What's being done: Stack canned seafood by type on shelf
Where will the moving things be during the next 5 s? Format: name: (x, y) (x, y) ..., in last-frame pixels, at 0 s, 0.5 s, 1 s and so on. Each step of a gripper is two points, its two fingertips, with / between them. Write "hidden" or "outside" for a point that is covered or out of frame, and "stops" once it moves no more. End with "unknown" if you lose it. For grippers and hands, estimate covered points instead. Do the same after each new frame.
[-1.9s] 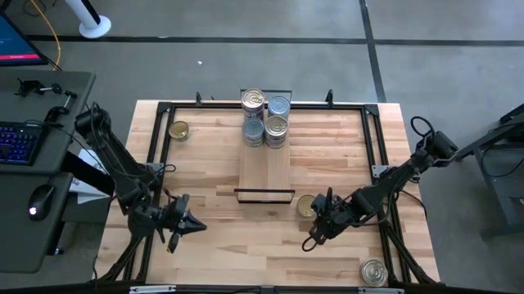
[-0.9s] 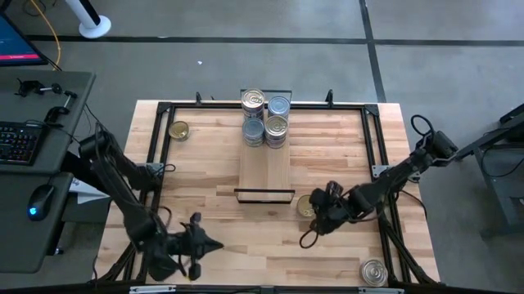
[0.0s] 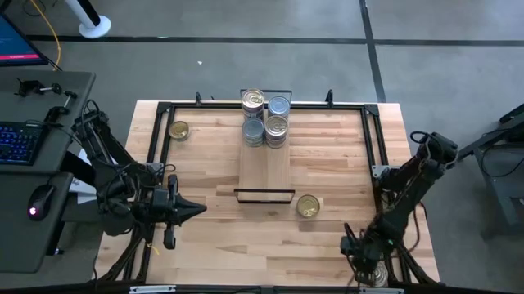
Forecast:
silver can with blue label: (373, 272) (373, 272) (373, 272) hidden (284, 248) (282, 248) (280, 249) (275, 251) (267, 253) stops
robot's left gripper: (207, 207)/(207, 207) (211, 204)/(211, 204) (211, 203)/(211, 203) (214, 202)/(214, 202) (225, 220)/(225, 220) (260, 239)/(260, 239) (275, 248)/(275, 248) (269, 248)/(269, 248) (259, 246)/(259, 246) (234, 242)/(234, 242) (228, 245)/(228, 245)
robot's right gripper: (360, 267)/(360, 267) (372, 271)/(372, 271) (371, 269)/(371, 269) (327, 249)/(327, 249) (280, 252)/(280, 252) (307, 253)/(307, 253) (297, 250)/(297, 250) (290, 252)/(290, 252) (275, 249)/(275, 249) (278, 258)/(275, 253) (282, 260)/(268, 245)

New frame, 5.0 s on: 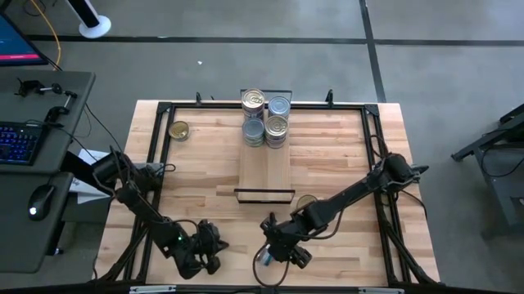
silver can with blue label: (266, 255) (265, 256) (270, 258) hidden hidden (291, 127) (277, 124) stops
robot's left gripper: (228, 245)/(228, 245) (232, 241)/(232, 241) (218, 211)/(218, 211) (202, 172)/(202, 172) (197, 167)/(197, 167) (209, 164)/(209, 164) (214, 164)/(214, 164) stops
robot's right gripper: (282, 260)/(268, 245) (276, 252)/(262, 239) (276, 256)/(269, 249) (326, 246)/(322, 236) (332, 186)/(336, 178) (295, 131)/(294, 122) (283, 127)/(281, 117) (281, 128)/(279, 118) (280, 128)/(278, 117) (282, 125)/(280, 114) (279, 124)/(277, 108)

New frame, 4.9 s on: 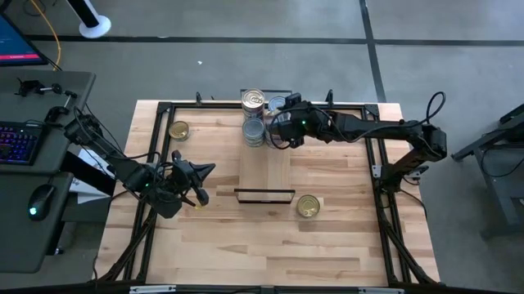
robot's left gripper: (215, 164)/(215, 164) (215, 164)/(215, 164) (214, 164)/(214, 164) (214, 164)/(214, 164) (216, 167)/(216, 167) (216, 164)/(216, 164) (227, 200)/(227, 200) (225, 211)/(225, 211) (222, 238)/(222, 238) (239, 252)/(239, 252) (262, 246)/(262, 246)
robot's right gripper: (279, 123)/(278, 109) (280, 128)/(279, 110) (281, 133)/(281, 115) (282, 135)/(283, 116) (312, 165)/(313, 147) (316, 181)/(319, 173) (306, 187)/(304, 182) (315, 202)/(315, 202) (305, 203)/(305, 203) (279, 234)/(279, 234) (281, 254)/(281, 254)

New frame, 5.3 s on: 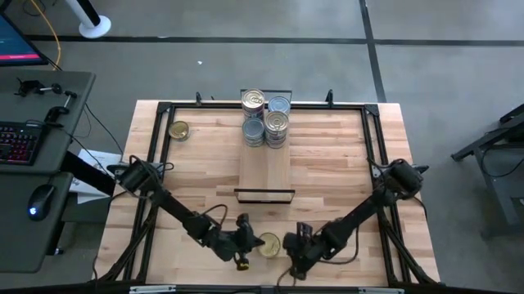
flat gold can: (268, 244) (264, 245) (259, 248) (258, 248) (258, 248) (258, 248) hidden hidden hidden (316, 174) (293, 162)
robot's left gripper: (264, 243)/(264, 243) (258, 244)/(258, 244) (251, 248)/(251, 248) (231, 243)/(231, 243) (229, 247)/(229, 247) (232, 244)/(232, 244) (232, 244)/(232, 244) (226, 236)/(226, 236) (219, 213)/(219, 213) (227, 192)/(227, 192) (234, 177)/(234, 177)
robot's right gripper: (289, 255)/(289, 255) (276, 244)/(276, 244) (263, 249)/(263, 249) (257, 249)/(257, 245) (264, 260)/(272, 247) (256, 251)/(268, 241) (251, 255)/(264, 245) (276, 248)/(280, 243) (333, 238)/(338, 234) (315, 175)/(318, 176) (297, 165)/(299, 166)

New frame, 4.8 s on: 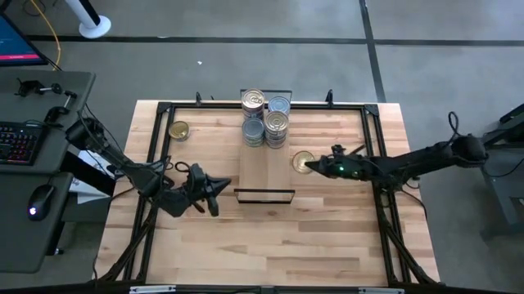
flat gold can: (303, 162) (278, 163) (271, 163) (263, 164) (259, 164) (260, 164) (260, 164) (263, 162) stops
robot's left gripper: (231, 180)/(231, 180) (234, 178)/(234, 178) (230, 180)/(230, 180) (227, 182)/(227, 182) (226, 168)/(226, 168) (242, 173)/(242, 173) (248, 168)/(248, 168) (252, 168)/(252, 168) (247, 159)/(247, 159) (197, 125)/(197, 125) (180, 126)/(180, 126)
robot's right gripper: (306, 164)/(308, 165) (281, 164)/(284, 165) (264, 165)/(269, 167) (262, 158)/(269, 160) (279, 157)/(287, 155) (332, 160)/(332, 160) (335, 166)/(335, 166) (335, 166)/(335, 166) (334, 166)/(334, 166) stops

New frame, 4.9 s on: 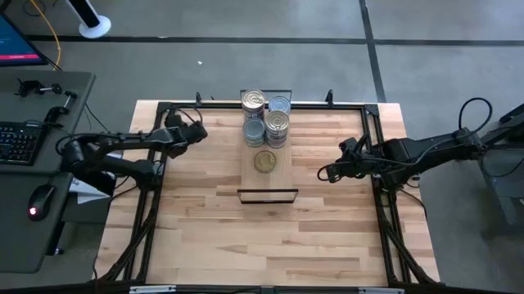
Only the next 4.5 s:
flat gold can: hidden (187, 134) (200, 182) (212, 212) (225, 230) (237, 247) (240, 251) (240, 252) (237, 252) (235, 253)
robot's left gripper: (180, 124)/(180, 124) (188, 138)/(188, 138) (204, 181)/(204, 181) (203, 228)/(203, 228) (221, 248)/(221, 248) (236, 250)/(236, 250) (229, 246)/(229, 246) (234, 248)/(234, 248) (235, 245)/(235, 245) (230, 236)/(230, 236)
robot's right gripper: (331, 166)/(331, 166) (331, 166)/(331, 166) (331, 168)/(331, 168) (312, 206)/(312, 206) (304, 247)/(304, 247) (275, 260)/(275, 260) (263, 244)/(263, 244) (255, 249)/(255, 249) (248, 255)/(248, 255) (238, 246)/(238, 246)

